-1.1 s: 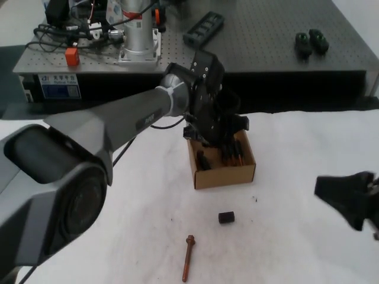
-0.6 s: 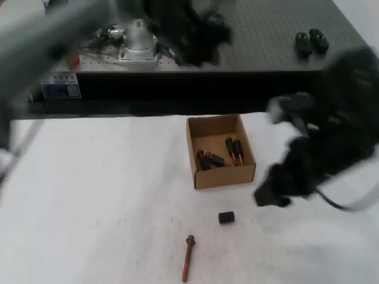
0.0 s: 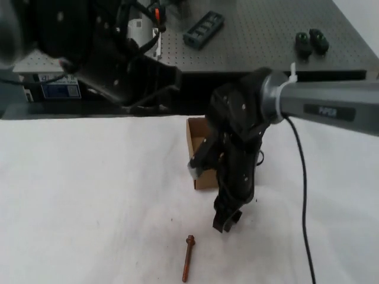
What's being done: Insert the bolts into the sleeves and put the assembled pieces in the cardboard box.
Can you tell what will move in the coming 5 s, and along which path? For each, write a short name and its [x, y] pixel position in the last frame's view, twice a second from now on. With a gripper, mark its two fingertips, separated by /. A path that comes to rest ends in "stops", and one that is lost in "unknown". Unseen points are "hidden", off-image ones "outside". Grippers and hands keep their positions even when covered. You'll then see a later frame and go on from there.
copper bolt: [188, 258] [188, 258] [188, 258] [188, 258] [189, 258] [194, 256] [220, 186] [240, 138] [245, 141] [249, 144] [252, 149]
black sleeve: [226, 218] [226, 218] [251, 216] [277, 214] [308, 208] [325, 202] [296, 229] [261, 219] [249, 195] [248, 187] [251, 175]
left gripper: [162, 109]/[169, 101] [160, 113]/[167, 104] [169, 172]/[180, 170] [177, 232]/[194, 237] [184, 257]/[196, 262] [191, 255]/[198, 258] [221, 185]/[223, 181] [244, 137]/[242, 129] [250, 140]/[247, 131] [253, 143]/[251, 135] [255, 145]/[254, 136]
right gripper: [219, 230]/[235, 219] [217, 233]/[228, 225] [245, 228]/[251, 219] [273, 223]/[274, 213] [305, 225]/[303, 210] [325, 228]/[318, 209] [293, 249]/[292, 234] [255, 236]/[257, 223] [242, 213]/[245, 200] [241, 205]/[244, 192] [243, 191]/[246, 179]

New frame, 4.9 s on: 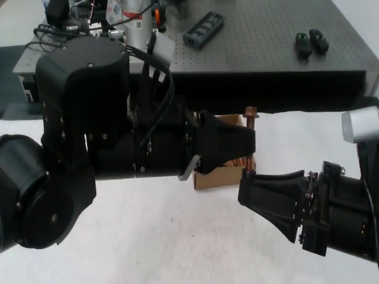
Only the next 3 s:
copper bolt: [250, 144] [261, 166] [229, 120] [221, 144] [223, 155] stops
black sleeve: [249, 180] [262, 156] [228, 115] [220, 140] [220, 153] stops
left gripper: [254, 144]/[252, 136] [260, 147]/[261, 135] [198, 168]/[196, 159] [165, 217]/[154, 192] [122, 268]/[121, 233] [91, 283]/[106, 253] [86, 283]/[102, 266]
right gripper: [240, 198]/[243, 185] [254, 166]/[258, 155] [220, 126]/[223, 117] [210, 138]/[219, 131] [239, 153]/[243, 141] [296, 183]/[300, 166] [325, 209]/[343, 198]

